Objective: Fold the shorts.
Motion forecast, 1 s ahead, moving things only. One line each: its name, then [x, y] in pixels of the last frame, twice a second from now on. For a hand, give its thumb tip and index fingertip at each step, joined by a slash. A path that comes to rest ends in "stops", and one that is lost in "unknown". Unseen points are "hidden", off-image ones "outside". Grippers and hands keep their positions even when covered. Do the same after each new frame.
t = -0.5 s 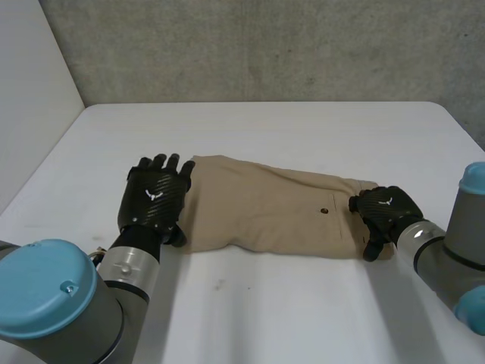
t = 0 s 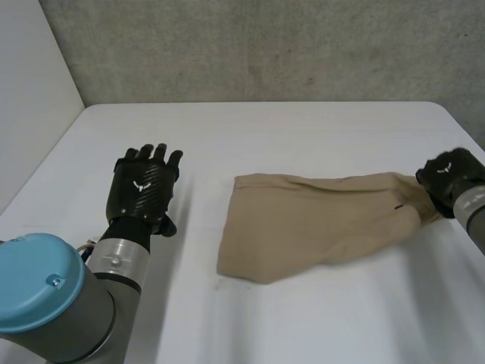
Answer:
tan shorts: [320, 221] [287, 231] [274, 235]
left robot hand: [172, 231]/[180, 152] [181, 198]/[188, 116] [223, 227]/[232, 153]
right robot hand: [437, 209]/[419, 180] [320, 213]/[286, 158] [293, 236]/[263, 178]

